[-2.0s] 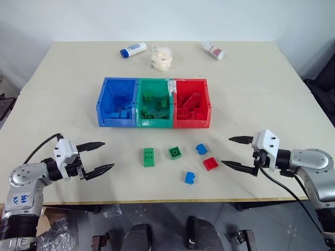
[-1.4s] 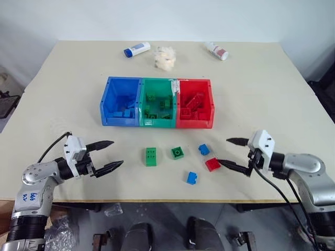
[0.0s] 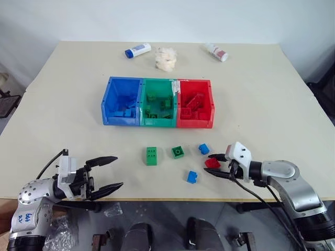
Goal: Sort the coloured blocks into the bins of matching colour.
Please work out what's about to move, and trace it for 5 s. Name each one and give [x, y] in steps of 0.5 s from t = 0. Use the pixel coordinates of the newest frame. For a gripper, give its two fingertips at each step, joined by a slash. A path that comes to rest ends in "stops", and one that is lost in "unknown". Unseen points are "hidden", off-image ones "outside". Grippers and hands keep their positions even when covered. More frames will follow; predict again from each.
red block: [213, 164] [209, 122] [195, 104] [198, 106] [197, 106] [197, 106] [197, 106] [196, 105] [196, 105] [189, 105] [188, 105]
blue block: [192, 177] [190, 177] [190, 177] [192, 177] [192, 176] [191, 176] [188, 169] [177, 149] [165, 128] [135, 106] [117, 103]
long green block: [151, 156] [149, 156] [148, 157] [151, 156] [150, 155] [151, 155] [151, 155] [150, 155] [149, 155] [144, 156] [144, 157]
square green block: [178, 152] [176, 152] [175, 152] [177, 152] [177, 151] [177, 151] [177, 151] [176, 151] [175, 151] [171, 152] [170, 152]
left gripper: [118, 158]/[124, 183] [121, 149]/[126, 173] [128, 143]/[132, 167] [130, 141]/[133, 165] [131, 146]/[134, 170] [132, 164]/[136, 190] [132, 159]/[137, 185] [133, 154]/[138, 179] [135, 149]/[140, 173] [130, 148]/[136, 172] [128, 148]/[136, 172]
right gripper: [208, 156]/[203, 168] [210, 114]/[199, 126] [209, 101]/[194, 116] [232, 142]/[221, 163] [219, 150]/[211, 173] [190, 164]/[187, 186] [182, 164]/[179, 174] [171, 143]/[167, 152] [161, 122]/[154, 130] [130, 99]/[124, 108] [125, 91]/[111, 97]

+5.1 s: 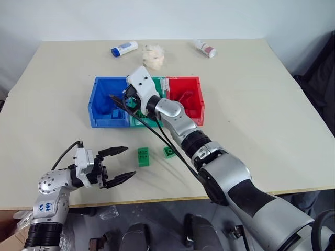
red block: [188, 105] [192, 105] [194, 105] [195, 105] [195, 105] [196, 105] [195, 105] [194, 105] stops
blue block: [113, 102] [115, 105] [117, 105] [119, 105] [119, 105] [120, 105] [119, 105] [117, 105] [113, 106] stops
blue block: hidden [198, 146] [199, 145] [201, 146] [201, 146] [202, 146] [195, 143] [170, 129] [135, 109] [112, 105] [114, 104]
square green block: [170, 152] [173, 152] [174, 151] [175, 151] [176, 151] [176, 151] [176, 151] [174, 151] stops
left gripper: [128, 148]/[136, 172] [131, 146]/[138, 170] [133, 147]/[139, 171] [133, 148]/[138, 172] [133, 151]/[137, 175] [130, 156]/[135, 181] [130, 157]/[135, 182] [129, 155]/[135, 179] [125, 153]/[132, 177] [123, 151]/[131, 174] [125, 146]/[133, 169]
right gripper: [124, 90]/[108, 95] [147, 98]/[135, 121] [202, 132]/[191, 152] [235, 148]/[222, 166] [220, 143]/[208, 159] [201, 140]/[193, 150] [195, 138]/[189, 146] [170, 123]/[164, 132] [136, 103]/[128, 112] [125, 91]/[114, 102] [141, 106]/[133, 131]

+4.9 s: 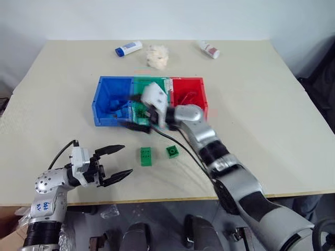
red block: [192, 104] [191, 105] [191, 105] [193, 105] [195, 105] [194, 105] [195, 105] [197, 105] [198, 106] [196, 105] [194, 105]
long green block: [146, 156] [146, 156] [145, 156] [147, 156] [150, 156] [148, 155] [151, 137] [155, 116] [160, 94] [155, 105] [152, 107]
left gripper: [125, 146]/[133, 169] [125, 148]/[132, 171] [121, 154]/[129, 177] [132, 147]/[144, 166] [147, 145]/[161, 161] [146, 146]/[158, 160] [149, 129]/[162, 144] [154, 106]/[167, 123] [159, 84]/[172, 102] [136, 117]/[146, 138] [107, 155]/[113, 179]
right gripper: [127, 97]/[118, 122] [187, 134]/[183, 158] [211, 142]/[205, 164] [211, 138]/[204, 159] [207, 132]/[197, 153] [206, 136]/[197, 158] [211, 134]/[201, 156] [216, 128]/[205, 149] [222, 121]/[209, 141] [221, 127]/[212, 149] [220, 135]/[216, 158]

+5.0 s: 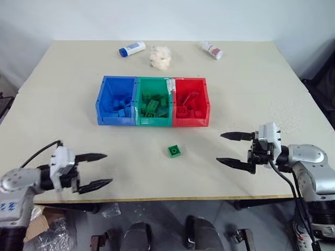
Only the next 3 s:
blue block: [116, 106] [119, 105] [119, 105] [122, 105] [123, 105] hidden [118, 105]
square green block: [174, 151] [176, 151] [176, 151] [178, 154] [166, 121] [154, 110] [151, 112]
left gripper: [107, 155]/[113, 179] [140, 143]/[144, 168] [175, 142]/[178, 165] [183, 149]/[184, 159] [167, 113]/[172, 125] [160, 90]/[173, 108] [129, 126]/[138, 146]
right gripper: [220, 135]/[216, 158] [220, 135]/[215, 158] [223, 139]/[216, 163] [227, 141]/[218, 164] [228, 128]/[218, 152] [228, 115]/[216, 136] [224, 118]/[216, 141]

